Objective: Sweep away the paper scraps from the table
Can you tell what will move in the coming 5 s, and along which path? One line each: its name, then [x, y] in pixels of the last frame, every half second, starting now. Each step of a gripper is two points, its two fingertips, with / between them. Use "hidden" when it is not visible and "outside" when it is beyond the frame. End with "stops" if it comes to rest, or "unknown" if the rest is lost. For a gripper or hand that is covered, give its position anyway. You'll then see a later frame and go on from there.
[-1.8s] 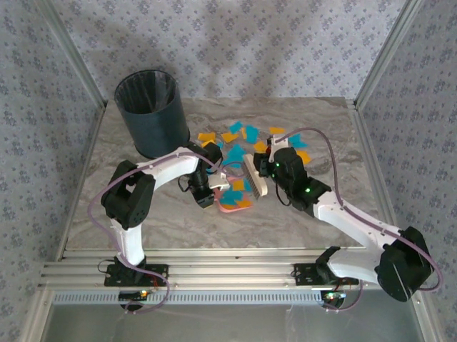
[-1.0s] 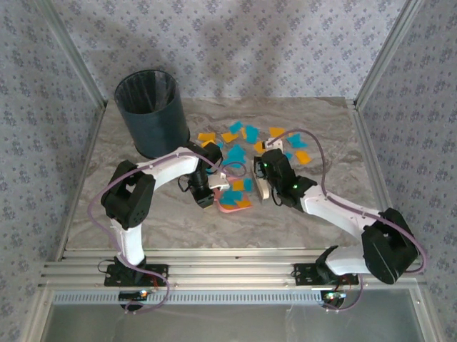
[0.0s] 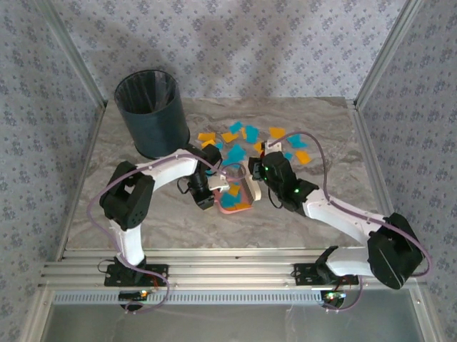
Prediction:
pink dustpan: [231, 196] [233, 179] [235, 162] [232, 141] [223, 112] [205, 95] [184, 81] [177, 77] [170, 74] [163, 71] [155, 65]
beige hand brush: [252, 180] [265, 180] [277, 181] [285, 182] stops
orange paper scrap: [233, 189] [233, 172] [232, 155] [227, 135] [215, 110] [196, 97] [176, 85] hidden hidden hidden hidden
blue paper scrap: [237, 186] [237, 170] [237, 153] [232, 133] [219, 106] [200, 91] [179, 78] hidden hidden hidden hidden
blue paper scrap: [230, 199] [231, 183] [233, 166] [230, 146] [220, 119] [204, 101] [185, 84] hidden hidden hidden hidden
orange paper scrap: [242, 204] [244, 185] [246, 165] [244, 141] [234, 110] [214, 89] [191, 71] hidden hidden hidden hidden
orange paper scrap: [229, 207] [233, 189] [236, 172] [235, 150] [227, 122] hidden hidden hidden hidden hidden hidden
robot's left gripper: [204, 204]/[207, 208] [205, 201]/[208, 205] [207, 181]/[211, 184] [213, 163]/[216, 166] [203, 137]/[207, 140] [187, 121]/[192, 121] [179, 110]/[184, 108] [173, 99]/[175, 95] [173, 101]/[174, 96] [173, 92]/[172, 86] [168, 79]/[166, 74]
robot's right gripper: [253, 158]/[258, 158] [270, 155]/[275, 156] [288, 159]/[294, 160] [290, 162]/[296, 163] stops

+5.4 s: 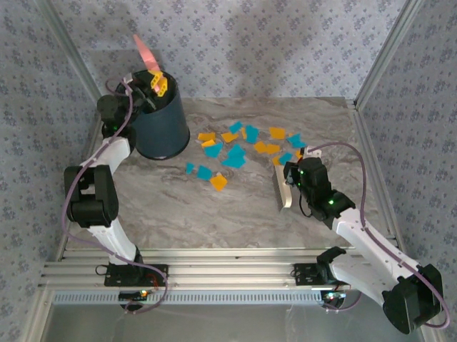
pink dustpan: [149, 61] [150, 61] [159, 70] [167, 90] [175, 109] [184, 129] [172, 124] [173, 124] [174, 125] [175, 127] [178, 129]
beige hand brush: [285, 184] [285, 184] [285, 183] [267, 180] [248, 178] [230, 175] [205, 168] [204, 169] [220, 172] [244, 173] [251, 167]
robot's left gripper: [165, 78]/[161, 73] [166, 78]/[162, 73] [171, 92]/[170, 86] [170, 114]/[174, 111] [171, 151]/[177, 151] [170, 158]/[176, 160] [162, 154]/[168, 155] [162, 154]/[168, 156] [162, 155]/[169, 156] [164, 156]/[170, 157] [166, 158]/[172, 160]
robot's right gripper: [289, 163]/[295, 164] [289, 163]/[295, 164] [290, 163]/[296, 164] [285, 163]/[291, 163] [268, 164]/[273, 164] [235, 151]/[240, 151] [213, 142]/[217, 143] [209, 141]/[213, 143] [230, 150]/[234, 152] [260, 150]/[265, 152] [264, 143]/[268, 145]

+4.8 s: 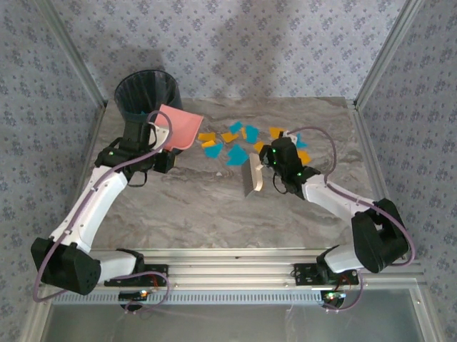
pink dustpan: [177, 129] [179, 130] [179, 131] [179, 131] [188, 138] [206, 158] [222, 186] [230, 195] stops
beige hand brush: [254, 172] [246, 158] [241, 150] [249, 155] [261, 167] [266, 168] [282, 168] [286, 171] [282, 170] [276, 169] [268, 171]
blue paper scrap: hidden [255, 179] [255, 179] [255, 179] [261, 187] stops
small blue paper scrap: hidden hidden [248, 174] [248, 174] hidden hidden [256, 183] stops
blue paper scrap: [237, 160] [237, 160] hidden [237, 164] [251, 179] [256, 182] [256, 181] [256, 181] [256, 181] [255, 182] [253, 184]
blue paper scrap: [236, 152] [236, 152] hidden [236, 155] [251, 170] [255, 173] [256, 172] [256, 172] [256, 172] [254, 172] [250, 174]
robot's left gripper: [166, 158]/[172, 159] [166, 159]/[172, 160] [167, 160]/[173, 161] [167, 160]/[173, 161] [173, 164]/[178, 166] [186, 179]/[190, 183] [197, 198]/[201, 202] [204, 201]/[206, 206] stops
robot's right gripper: [265, 149]/[270, 151] [261, 135]/[265, 138] [257, 127]/[260, 130] [265, 134]/[269, 138] [275, 145]/[280, 148] [274, 141]/[279, 144] [287, 146]/[293, 147] [283, 149]/[289, 148] [276, 147]/[282, 146] [270, 148]/[275, 147] [262, 151]/[268, 150]

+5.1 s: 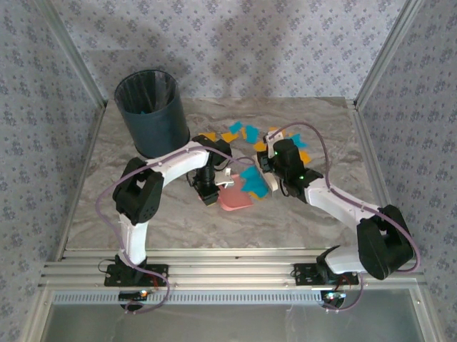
pink dustpan: [232, 193] [233, 193] [233, 193] [234, 191] [234, 191] [234, 191] [234, 191] [234, 187] [235, 177] [235, 166] [235, 152]
beige hand brush: [266, 171] [258, 176] [254, 175] [256, 176] [259, 173] [258, 172] [252, 174] [255, 175] [266, 174] [277, 174] [283, 173]
orange paper scrap: [256, 193] [251, 196] [248, 196] [247, 195] [247, 194] [246, 194] [243, 194] [241, 191] [239, 183] [237, 175] [235, 161]
blue paper scrap: [260, 190] [253, 192] [249, 192] [249, 191] [249, 190] [248, 191] [246, 192] [244, 188] [244, 178] [244, 167] [243, 152]
small blue paper scrap: [254, 185] [246, 188] [243, 188] [243, 186] [243, 186] [243, 187] [240, 188] [238, 185] [238, 175] [237, 165] [235, 150]
blue paper scrap: [252, 185] [244, 188] [241, 190] [240, 187] [240, 187] [239, 187] [237, 189] [235, 186] [234, 176] [233, 166] [231, 152]
blue paper scrap: [249, 174] [242, 177] [240, 176] [240, 174] [240, 174] [239, 175] [237, 177] [236, 174] [234, 163] [232, 152] [230, 137]
robot's left gripper: [205, 200]/[208, 204] [205, 200]/[208, 205] [206, 201]/[208, 205] [207, 199]/[210, 203] [206, 199]/[209, 204] [206, 200]/[209, 204] [206, 200]/[209, 204] [207, 199]/[210, 203] [208, 198]/[211, 202] [209, 190]/[212, 194] [212, 172]/[216, 175]
robot's right gripper: [261, 152]/[266, 150] [254, 153]/[260, 152] [252, 152]/[257, 151] [253, 152]/[259, 151] [261, 148]/[267, 148] [252, 149]/[257, 148] [247, 152]/[253, 151] [248, 153]/[254, 152] [259, 149]/[265, 149] [279, 150]/[285, 151] [289, 152]/[295, 153]

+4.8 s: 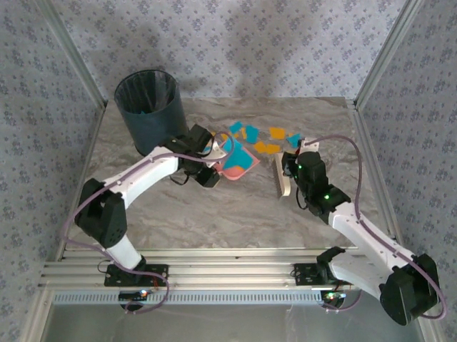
pink dustpan: [235, 160] [231, 141] [220, 123] [205, 105] [187, 88] [172, 77] [164, 73] [161, 72] [159, 71] [157, 69] [155, 60]
orange paper scrap: [236, 170] [231, 149] [221, 130] [214, 118] hidden hidden [159, 78] hidden hidden hidden hidden
blue paper scrap: [243, 161] [238, 139] [226, 119] [209, 101] [182, 89] [166, 81] hidden hidden hidden hidden hidden
small blue paper scrap: [236, 159] [231, 138] [220, 119] [203, 102] [178, 90] [164, 83] hidden hidden hidden hidden hidden
blue paper scrap: [233, 160] [227, 141] [217, 123] [200, 106] [176, 93] [162, 85] hidden hidden hidden hidden hidden
blue paper scrap: [231, 146] [225, 126] [214, 110] [198, 94] [176, 84] [163, 78] hidden hidden hidden hidden hidden
robot's left gripper: [211, 179]/[215, 182] [212, 165]/[216, 167] [205, 151]/[209, 151] [195, 131]/[199, 130] [182, 116]/[185, 113] [173, 107]/[176, 103] [170, 100]/[171, 96] [168, 99]/[169, 94] [168, 95]/[168, 89] [167, 90]/[165, 85] [167, 81]/[164, 75]

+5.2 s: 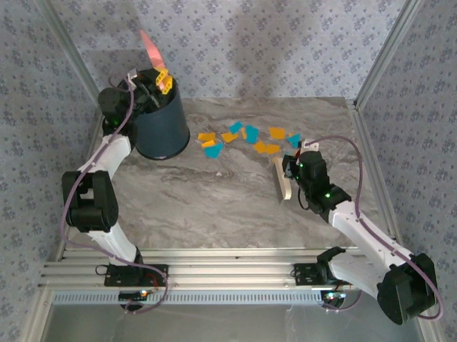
pink dustpan: [154, 57] [159, 63] [163, 69] [171, 79] [197, 113] [207, 137] [205, 150] [203, 156] [203, 158] stops
beige hand brush: [283, 177] [284, 177] [285, 177] [285, 178] [283, 178] [274, 177] [253, 162] [235, 147] [224, 139] [217, 135] [227, 143]
robot's left gripper: [170, 76]/[166, 71] [169, 76]/[165, 71] [176, 92]/[175, 87] [176, 109]/[180, 106] [185, 140]/[190, 142] [188, 167]/[193, 170] [181, 173]/[186, 177] [180, 182]/[185, 185] stops
robot's right gripper: [288, 156]/[294, 157] [289, 156]/[294, 157] [289, 156]/[295, 157] [290, 156]/[296, 157] [288, 156]/[294, 157] [282, 156]/[287, 156] [261, 139]/[266, 140] [237, 113]/[240, 115] [228, 108]/[231, 111] [230, 113]/[233, 116] [245, 123]/[249, 126]

